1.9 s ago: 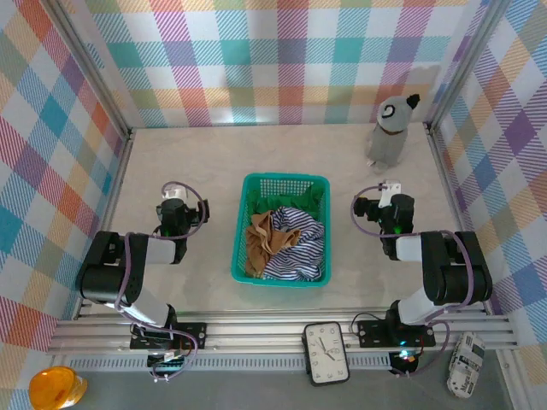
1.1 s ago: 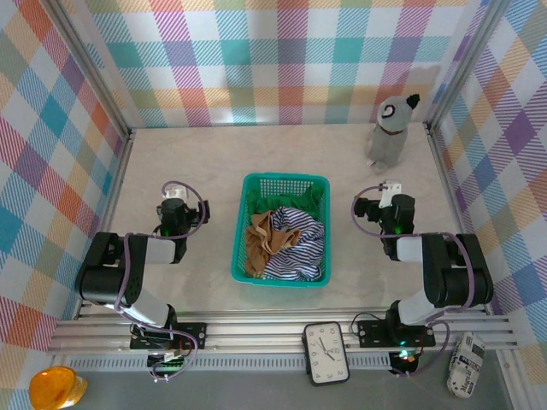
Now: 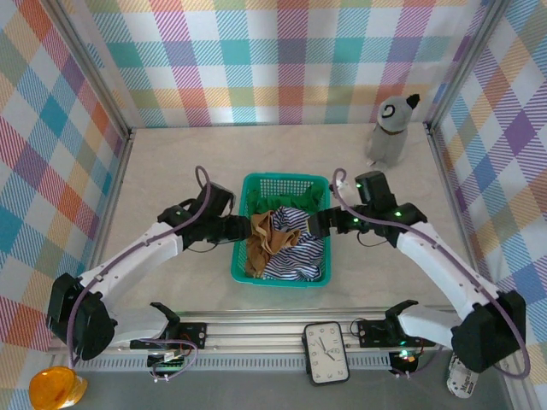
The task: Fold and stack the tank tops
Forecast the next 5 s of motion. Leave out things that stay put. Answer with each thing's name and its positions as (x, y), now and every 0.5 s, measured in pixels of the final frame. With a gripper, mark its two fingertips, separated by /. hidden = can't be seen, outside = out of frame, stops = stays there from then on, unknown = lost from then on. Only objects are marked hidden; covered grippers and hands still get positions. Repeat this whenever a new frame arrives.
teal plastic basket: (281, 229) (281, 227) (279, 226) (275, 224) (272, 222) (244, 207) (202, 184) (168, 167) (151, 169) stops
navy and white striped tank top: (297, 247) (295, 245) (292, 242) (288, 238) (284, 235) (303, 207) (337, 164) (339, 214) (319, 218) (316, 233) (315, 241)
brown garment: (267, 242) (266, 238) (264, 235) (260, 233) (256, 231) (233, 219) (197, 201) (167, 183) (150, 185) stops
green garment: (286, 209) (286, 209) (285, 209) (281, 208) (278, 206) (252, 194) (213, 174) (177, 160) (161, 162) stops
robot's left gripper: (233, 233)/(247, 230) (236, 229)/(244, 229) (237, 228)/(240, 229) (230, 226)/(233, 226) (230, 227)/(233, 227) (201, 217)/(204, 218) (159, 191)/(162, 192) (124, 178)/(131, 179) (96, 179)/(119, 183) (129, 171)/(160, 168) (232, 224)/(257, 224)
robot's right gripper: (309, 223)/(331, 217) (292, 224)/(311, 215) (297, 220)/(303, 216) (300, 210)/(305, 208) (297, 210)/(298, 210) (303, 152)/(304, 152) (347, 114)/(348, 113) (334, 159)/(335, 158) (318, 170)/(318, 170) (306, 184)/(307, 184) (339, 216)/(354, 218)

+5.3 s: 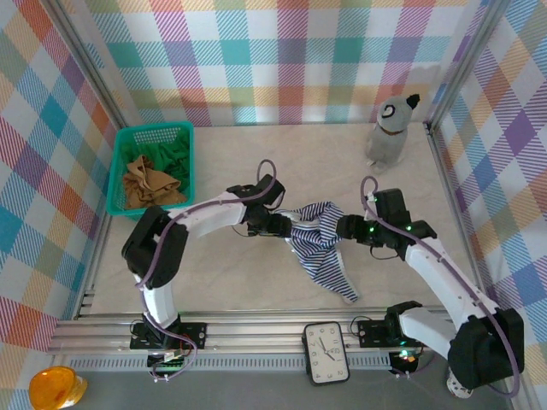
navy and white striped tank top: (316, 243) (324, 237) (331, 236) (331, 236) (331, 234) (317, 173) (299, 148) (287, 166) (278, 192) (278, 193) (276, 186)
robot's left gripper: (266, 233)/(286, 234) (281, 223)/(296, 224) (285, 227)/(298, 228) (294, 225)/(303, 226) (294, 227)/(294, 227) (250, 146)/(250, 146) (223, 115)/(223, 115) (249, 245)/(249, 245) (236, 236)/(236, 236) (233, 240)/(233, 240) (219, 238)/(219, 238)
robot's right gripper: (338, 228)/(354, 233) (329, 229)/(339, 232) (350, 233)/(351, 233) (348, 233)/(349, 234) (347, 232)/(348, 232) (349, 154)/(350, 154) (333, 121)/(338, 120) (342, 226)/(349, 225) (295, 222)/(310, 218) (282, 218)/(293, 207) (297, 189)/(298, 188)

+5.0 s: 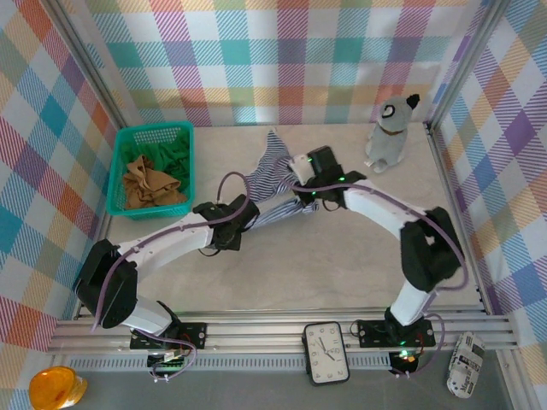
navy and white striped tank top: (276, 186) (280, 188) (273, 203) (272, 203) (272, 203) (277, 195) (278, 169) (271, 153) (280, 132) (284, 126) (284, 175)
robot's left gripper: (220, 239)/(220, 239) (206, 209)/(206, 209) (212, 217)/(212, 217) (213, 222)/(213, 222) (215, 223)/(215, 223) (211, 221)/(211, 221) (191, 148)/(192, 148) (164, 96)/(164, 96) (192, 66)/(193, 66) (195, 73)/(196, 73) (210, 218)/(210, 218)
robot's right gripper: (296, 189)/(298, 188) (324, 200)/(327, 198) (334, 228)/(343, 224) (304, 219)/(314, 219) (309, 225)/(312, 225) (316, 216)/(317, 216) (359, 142)/(360, 142) (370, 82)/(371, 82) (363, 61)/(364, 60) (369, 72)/(370, 72) (342, 224)/(343, 221)

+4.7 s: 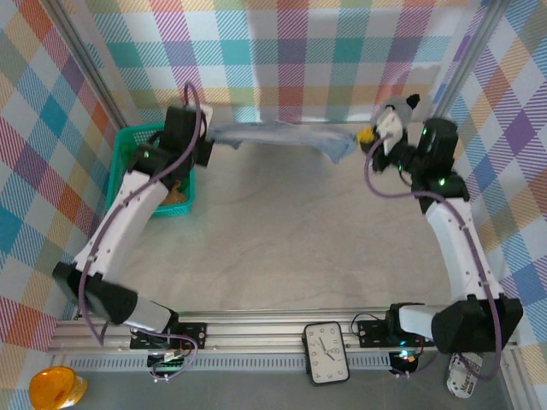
navy and white striped tank top: (282, 138) (286, 199) (282, 218) (278, 225) stops
robot's left gripper: (195, 138)/(195, 138) (213, 242)/(213, 242) (196, 269)/(200, 269) (192, 266)/(209, 263) (220, 241)/(235, 238) (237, 232)/(250, 231) (236, 227)/(250, 227) (236, 224)/(250, 224) (232, 247)/(247, 245) (230, 265)/(241, 261) (231, 267)/(237, 265)
robot's right gripper: (359, 135)/(360, 134) (339, 250)/(340, 248) (339, 279)/(339, 275) (331, 267)/(334, 252) (297, 274)/(300, 261) (300, 274)/(300, 267) (296, 282)/(296, 281) (302, 302)/(301, 298) (297, 269)/(300, 254) (311, 260)/(317, 246) (311, 263)/(318, 250)

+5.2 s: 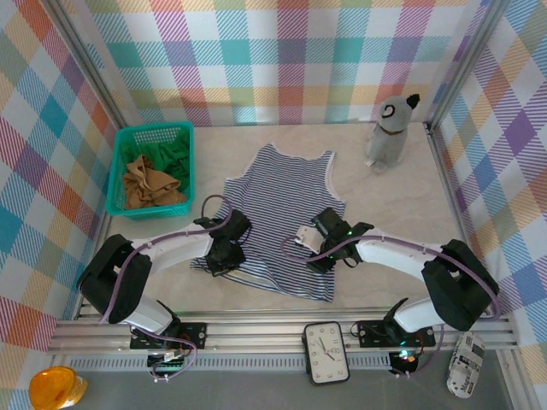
robot's left gripper: (232, 269)/(233, 268) (226, 272)/(226, 272) (216, 284)/(220, 282) (213, 272)/(221, 269) (206, 267)/(218, 265) (270, 252)/(286, 253) (317, 279)/(330, 284) (315, 293)/(318, 294) (319, 289)/(319, 289) (297, 280)/(297, 280) (275, 278)/(275, 278)
robot's right gripper: (311, 264)/(318, 250) (311, 267)/(318, 253) (315, 270)/(321, 256) (319, 283)/(322, 266) (330, 238)/(343, 224) (331, 210)/(345, 208) (333, 207)/(342, 206) (338, 207)/(341, 207) (343, 206)/(346, 206) (334, 196)/(337, 196) (316, 194)/(320, 194)

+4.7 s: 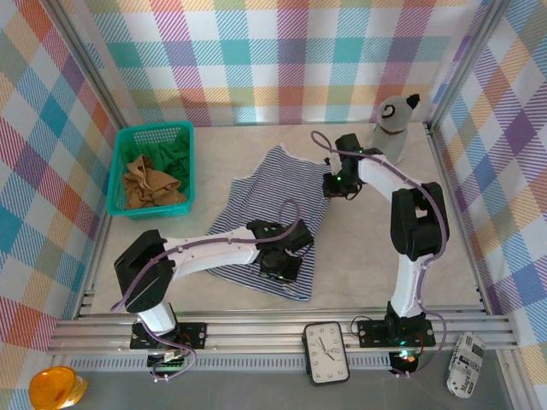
navy and white striped tank top: (273, 224) (269, 224) (268, 223) (266, 223) (266, 223) (271, 228) (278, 230) (282, 231) (282, 231) (285, 232) (295, 234)
robot's left gripper: (287, 278)/(288, 278) (271, 274)/(271, 274) (249, 267)/(256, 269) (269, 263)/(283, 265) (269, 275)/(282, 279) (276, 280)/(289, 283) (303, 282)/(319, 286) (243, 260)/(261, 259) (206, 270)/(219, 267) (212, 274)/(218, 273) (228, 280)/(234, 279)
robot's right gripper: (326, 195)/(329, 195) (313, 196)/(317, 196) (308, 184)/(316, 186) (335, 176)/(345, 177) (311, 191)/(319, 192) (305, 200)/(313, 201) (327, 197)/(336, 198) (297, 181)/(309, 183) (253, 195)/(266, 195) (255, 202)/(267, 201) (269, 205)/(282, 203)

